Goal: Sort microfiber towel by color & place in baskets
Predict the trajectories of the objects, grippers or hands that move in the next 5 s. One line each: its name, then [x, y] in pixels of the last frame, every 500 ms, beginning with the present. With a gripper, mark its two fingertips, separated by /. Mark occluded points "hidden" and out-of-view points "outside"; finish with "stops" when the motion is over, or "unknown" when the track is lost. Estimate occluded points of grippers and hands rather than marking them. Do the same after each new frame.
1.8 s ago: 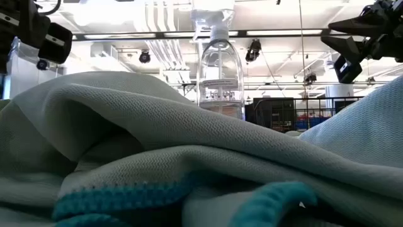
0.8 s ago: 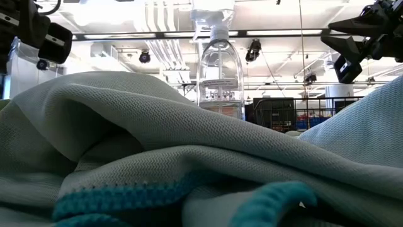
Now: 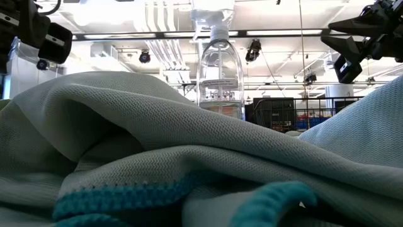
robot's left gripper: outside outside outside outside outside [36, 0]/outside [75, 17]/outside [105, 50]/[104, 41] [104, 46]/[104, 36] [105, 49]/[103, 33] [104, 40]/[100, 22]
robot's right gripper: [326, 33]/[320, 43] [326, 33]/[320, 43] [324, 34]/[319, 44] [323, 36]/[318, 45] [323, 36]/[318, 45] [316, 43]/[313, 51] [316, 43]/[313, 52] [316, 43]/[313, 51] [316, 43]/[313, 51] [316, 42]/[313, 51] [315, 35]/[313, 44]

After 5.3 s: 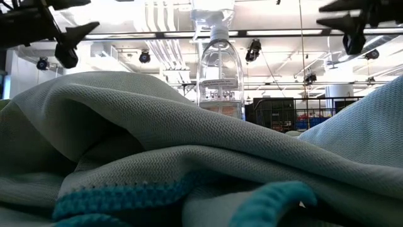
green microfiber towel: [327, 140] [327, 140] [327, 140] [327, 140] [327, 140] [327, 140] [327, 140] [327, 140] [327, 140] [327, 140] [337, 129]
robot's left gripper: [99, 21]/[92, 3] outside outside outside outside outside outside outside outside outside outside
robot's right gripper: [313, 17]/[311, 25] outside/[309, 7] outside outside [357, 7]/[354, 14] [373, 41]/[368, 46] [389, 65]/[383, 69] [387, 95]/[380, 98] [391, 114]/[381, 116] [379, 117]/[377, 117] [359, 101]/[359, 101]

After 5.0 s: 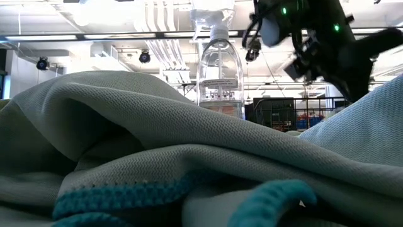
green microfiber towel: [337, 129] [309, 93] [284, 55] [288, 53] [295, 77] [301, 105] [305, 121] stops
robot's right gripper: [359, 101]/[359, 101] [302, 47]/[302, 47] [280, 10]/[280, 10] [287, 20]/[287, 20] [296, 42]/[296, 42] [298, 51]/[301, 50] [321, 48]/[324, 50] [395, 70]/[396, 72] outside outside outside

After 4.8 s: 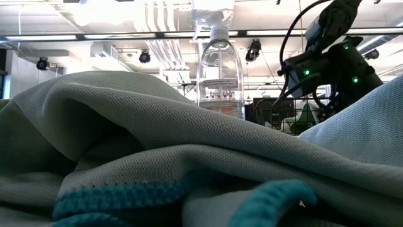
gray towel with teal trim: hidden hidden [331, 139] [273, 88] [219, 44] [180, 32] [147, 18] [157, 13] [162, 13] [155, 16] [158, 36]
robot's right gripper: outside outside [352, 120]/[352, 120] [268, 48]/[268, 49] [225, 10]/[226, 10] outside outside outside outside outside outside

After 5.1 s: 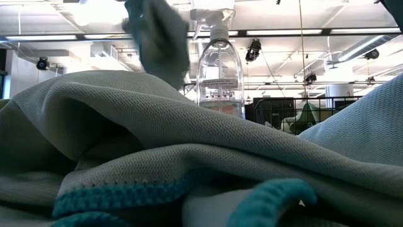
gray towel with teal trim: [159, 40] [117, 49] [97, 52] [92, 52] [97, 56] [108, 63] [106, 64] hidden hidden hidden hidden
robot's left gripper: outside outside outside outside [100, 9]/[100, 9] [109, 19]/[110, 19] [102, 19]/[108, 22] [110, 39]/[116, 42] [112, 49]/[117, 50] [137, 45]/[139, 40] [162, 79]/[164, 75]
robot's right gripper: outside outside outside outside outside outside outside outside outside [196, 7]/[200, 11] [210, 3]/[214, 7]

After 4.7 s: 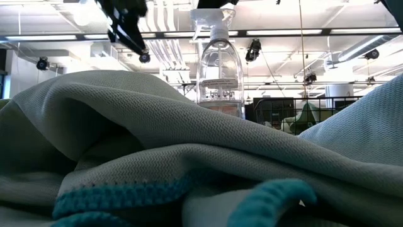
robot's left gripper: [142, 55]/[144, 51] [172, 84]/[172, 79] [183, 107]/[184, 105] [188, 123]/[190, 122] [195, 125]/[198, 123] [196, 135]/[199, 133] [196, 138]/[198, 137] [193, 144]/[196, 142] [196, 142]/[196, 141] [198, 122]/[198, 122] [189, 75]/[189, 75]
robot's right gripper: [204, 12]/[208, 16] outside/[215, 4] [217, 2]/[220, 7] stops

